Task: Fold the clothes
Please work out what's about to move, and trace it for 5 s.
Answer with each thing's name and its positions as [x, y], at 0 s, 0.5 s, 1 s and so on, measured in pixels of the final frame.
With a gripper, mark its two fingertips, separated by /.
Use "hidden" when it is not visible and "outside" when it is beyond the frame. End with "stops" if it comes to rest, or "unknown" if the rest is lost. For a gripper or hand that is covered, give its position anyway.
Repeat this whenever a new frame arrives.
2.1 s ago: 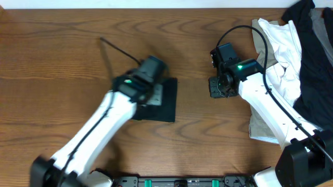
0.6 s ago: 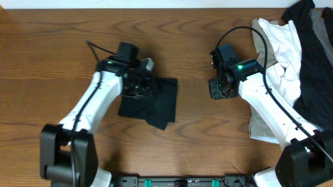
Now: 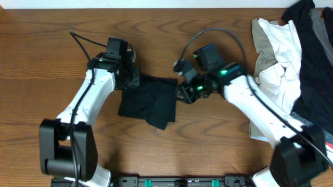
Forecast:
black folded garment: [149, 100] [149, 102] [149, 103] [155, 108] stops
robot's left gripper: [132, 79]/[139, 79] [135, 78]/[141, 77] [130, 93]/[136, 93] [132, 106]/[137, 106] [123, 97]/[141, 96] [128, 99]/[143, 98] [132, 105]/[143, 104] [136, 107]/[148, 106] [137, 107]/[148, 107] stops
robot's right gripper: [173, 97]/[176, 94] [159, 108]/[162, 105] [164, 107]/[169, 105] [186, 88]/[191, 87] [191, 85]/[197, 84] [170, 113]/[177, 110] [159, 129]/[166, 125] [159, 129]/[166, 125] [163, 128]/[170, 125] [165, 127]/[168, 126] [171, 128]/[171, 128]

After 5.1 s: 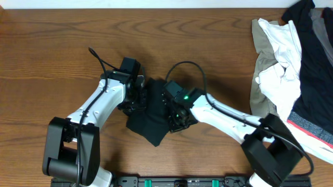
black folded garment: [155, 110] [155, 111] [155, 111] [155, 111] [155, 111] [159, 110] [140, 104] [106, 94] [72, 85] [70, 84] [69, 83]
robot's left gripper: [139, 107]/[146, 107] [137, 108]/[147, 108] [132, 104]/[146, 105] [129, 89]/[146, 89] [136, 96]/[152, 98] [149, 100]/[150, 100] [130, 92]/[131, 92] [79, 83]/[79, 82] [51, 82]/[52, 82] [34, 78]/[54, 65] [73, 81]/[74, 81]
robot's right gripper: [175, 127]/[175, 127] [182, 125]/[182, 125] [188, 122]/[188, 122] [169, 112]/[169, 112] [170, 117]/[170, 117] [176, 113]/[176, 113] [188, 95]/[192, 94] [210, 92]/[214, 91] [211, 92]/[215, 92] [211, 93]/[215, 92] [213, 94]/[217, 94]

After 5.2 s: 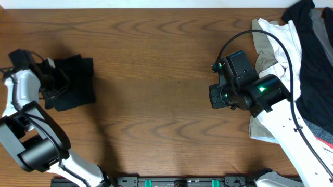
black folded garment: [68, 83] [66, 83] [63, 83] [58, 83] [64, 82] [68, 84] [65, 85] [62, 83] [60, 85] [57, 89] [56, 91]
robot's left gripper: [68, 86]/[69, 85] [66, 91]/[66, 91] [59, 91]/[65, 83] [54, 91]/[59, 81] [79, 80]/[90, 74] [79, 93]/[84, 91] [48, 80]/[57, 74] [78, 76]/[87, 72] [83, 98]/[91, 95] [69, 111]/[77, 106] [62, 88]/[71, 83]

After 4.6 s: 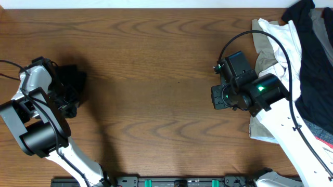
robot's left gripper: [70, 111]/[77, 106] [58, 81]/[66, 76] [43, 96]/[43, 95] [35, 103]/[36, 103] [36, 110]/[37, 109] [30, 115]/[34, 113] [20, 102]/[30, 93] [68, 67]/[91, 60] [88, 80]/[116, 75] [80, 98]/[110, 93] [82, 115]/[111, 110]
robot's right gripper: [218, 96]/[222, 95] [219, 95]/[224, 95] [220, 96]/[224, 95] [220, 96]/[225, 96] [220, 97]/[225, 97] [221, 99]/[226, 98] [213, 96]/[229, 94] [212, 69]/[238, 67] [227, 81]/[256, 80] [239, 102]/[269, 104] [239, 124]/[268, 127]

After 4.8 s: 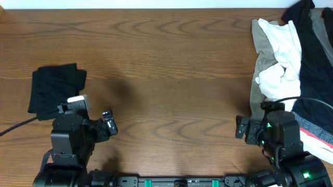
robot's left gripper: [81, 113]/[111, 108] [82, 115]/[111, 110] [82, 115]/[111, 110] [82, 115]/[111, 110] [82, 115]/[111, 110] [82, 115]/[111, 110] [82, 115]/[111, 110] [82, 115]/[111, 110] [81, 124]/[110, 119] [88, 107]/[114, 103] [88, 106]/[114, 102]
robot's right gripper: [239, 117]/[267, 120] [241, 126]/[270, 129] [257, 127]/[287, 133] [254, 107]/[283, 110] [244, 103]/[271, 104] [240, 104]/[266, 104] stops

